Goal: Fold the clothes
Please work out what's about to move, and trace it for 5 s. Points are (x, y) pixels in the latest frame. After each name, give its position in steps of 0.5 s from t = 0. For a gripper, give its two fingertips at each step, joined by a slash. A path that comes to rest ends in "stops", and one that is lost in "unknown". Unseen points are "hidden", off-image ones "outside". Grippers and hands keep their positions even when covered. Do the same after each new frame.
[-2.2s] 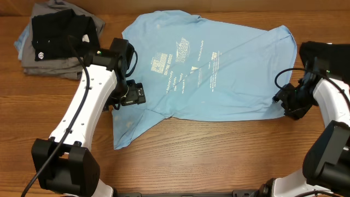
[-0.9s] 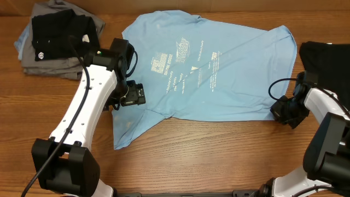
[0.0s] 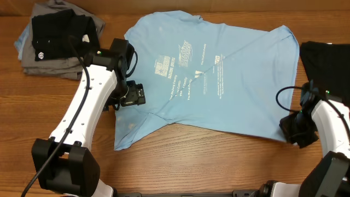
light blue t-shirt: (205, 79) (208, 83) (208, 83) (208, 83) (207, 83) (206, 84) (200, 85) stops
robot's left gripper: (109, 109)/(138, 104) (111, 105)/(139, 99) (125, 94)/(147, 89) (133, 104)/(150, 101) (122, 109)/(141, 104) (112, 118)/(131, 110) (97, 131)/(115, 118) (85, 124)/(106, 107) (106, 121)/(131, 109) (127, 121)/(150, 120) (128, 122)/(149, 123)
robot's right gripper: (289, 144)/(289, 144) (289, 140)/(296, 154) (281, 102)/(290, 117) (271, 117)/(272, 119) (271, 126)/(272, 127) (270, 130)/(270, 130) (270, 134)/(270, 134) (289, 124)/(290, 126) (276, 106)/(292, 128) (274, 106)/(291, 127) (273, 106)/(292, 127)

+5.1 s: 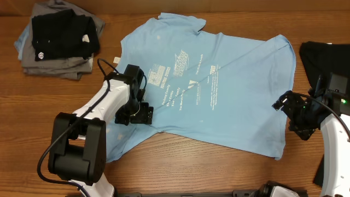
light blue t-shirt: (199, 86) (199, 86) (199, 86) (200, 85) (200, 84) (201, 82) (203, 81) stops
robot's left gripper: (128, 124)/(149, 124) (133, 125)/(153, 127) (133, 130)/(152, 131) (142, 130)/(143, 131) (141, 126)/(142, 126) (151, 101)/(151, 101) (164, 80)/(165, 80) (154, 73)/(174, 78) (135, 100)/(159, 105) (129, 111)/(154, 110) (133, 117)/(156, 114)
robot's right gripper: (273, 106)/(292, 127) (273, 106)/(292, 127) (273, 106)/(292, 127) (273, 104)/(292, 125) (277, 90)/(293, 109) (272, 88)/(288, 106) (269, 90)/(284, 107) (270, 105)/(287, 123) (268, 113)/(286, 133) (268, 119)/(288, 141) (260, 120)/(279, 141)

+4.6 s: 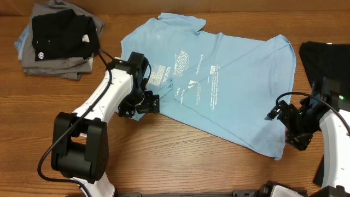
robot's left gripper: (132, 116)/(156, 113) (133, 115)/(155, 112) (133, 110)/(152, 107) (140, 108)/(149, 106) (142, 105)/(145, 104) (142, 105)/(144, 104) (142, 105)/(144, 104) (143, 105)/(145, 104) (143, 105)/(145, 104) (143, 105)/(145, 104) (141, 108)/(141, 108)
robot's right gripper: (266, 119)/(286, 140) (260, 122)/(278, 142) (259, 128)/(279, 151) (262, 132)/(280, 157) (269, 137)/(285, 164) (265, 136)/(277, 162) (265, 142)/(276, 167) (266, 144)/(273, 162) (266, 145)/(271, 158) (266, 150)/(268, 156) (266, 154)/(266, 155)

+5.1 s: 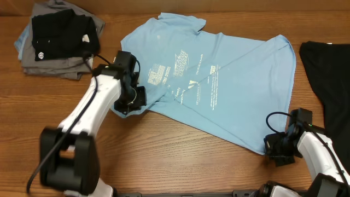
light blue t-shirt: (203, 80) (206, 76) (207, 74) (208, 72) (208, 71) (206, 71) (204, 72) (204, 73) (206, 76) stops
robot's left gripper: (139, 108)/(139, 108) (138, 76)/(138, 76) (139, 46)/(139, 46) (140, 47)/(148, 47) (132, 61)/(137, 60) (138, 81)/(138, 81) (129, 91)/(129, 91) (102, 110)/(102, 110) (102, 89)/(102, 89) (127, 94)/(127, 94) (125, 98)/(125, 98)
robot's right gripper: (266, 155)/(266, 155) (275, 129)/(275, 129) (280, 111)/(280, 111) (283, 103)/(285, 107) (286, 97)/(291, 107) (272, 113)/(272, 113) (271, 114)/(271, 114) (271, 120)/(271, 120) (289, 116)/(290, 118) (272, 107)/(272, 107) (254, 115)/(254, 115)

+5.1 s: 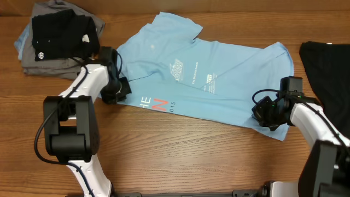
light blue t-shirt: (202, 77) (197, 78) (208, 83) (211, 86) (215, 88) (218, 90) stops
robot's left gripper: (122, 100)/(122, 100) (113, 116)/(113, 116) (125, 120)/(125, 120) (143, 99)/(158, 95) (139, 89)/(158, 89) (140, 95)/(154, 95) (144, 92)/(145, 92) (142, 79)/(147, 80) (135, 86)/(139, 86) (139, 92)/(139, 92) (143, 107)/(143, 107)
robot's right gripper: (253, 116)/(253, 116) (252, 119)/(252, 119) (269, 127)/(269, 127) (279, 122)/(283, 133) (258, 114)/(272, 133) (254, 113)/(269, 132) stops

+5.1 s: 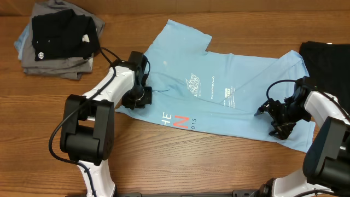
light blue t-shirt: (218, 90) (212, 92) (210, 92) (210, 92) (210, 92) (202, 96) (196, 99) stops
robot's left gripper: (142, 107)/(142, 107) (123, 121)/(123, 121) (121, 135)/(121, 135) (123, 111)/(124, 110) (134, 116)/(134, 116) (125, 124)/(125, 124) (119, 138)/(119, 138) (114, 103)/(131, 92) (132, 39)/(154, 35) (139, 41)/(158, 40) (138, 37)/(154, 39)
robot's right gripper: (255, 116)/(270, 134) (255, 117)/(270, 135) (258, 111)/(273, 130) (258, 110)/(274, 130) (258, 111)/(273, 131) (257, 113)/(273, 132) (259, 111)/(276, 131) (270, 77)/(287, 96) (268, 39)/(289, 53) (258, 52)/(278, 65) (255, 58)/(276, 70)

